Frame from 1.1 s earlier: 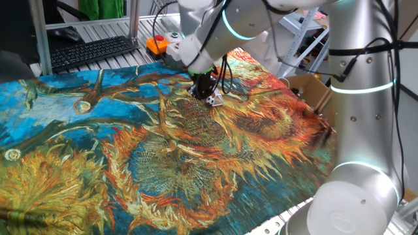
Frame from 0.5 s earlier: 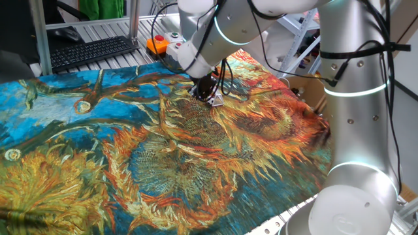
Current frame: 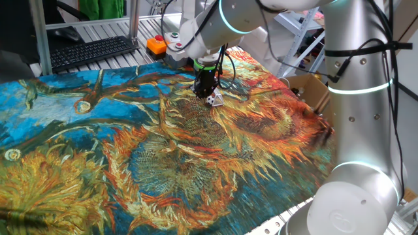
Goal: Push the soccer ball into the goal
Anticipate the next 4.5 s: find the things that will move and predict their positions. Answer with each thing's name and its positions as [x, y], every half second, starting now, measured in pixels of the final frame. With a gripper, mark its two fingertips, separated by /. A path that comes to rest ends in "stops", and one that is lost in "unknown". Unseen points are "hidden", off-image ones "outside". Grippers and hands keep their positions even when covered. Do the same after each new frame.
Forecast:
small black and white soccer ball: [210, 101] [210, 101] [213, 100] [215, 99] stops
gripper: [204, 102]/[204, 102] [203, 102]/[203, 102] [205, 102]/[205, 102] [210, 100]/[210, 100] [210, 100]/[210, 100] [213, 98]/[213, 98] [214, 98]/[214, 98] [211, 97]/[211, 97] [205, 95]/[205, 95] [201, 98]/[201, 98]

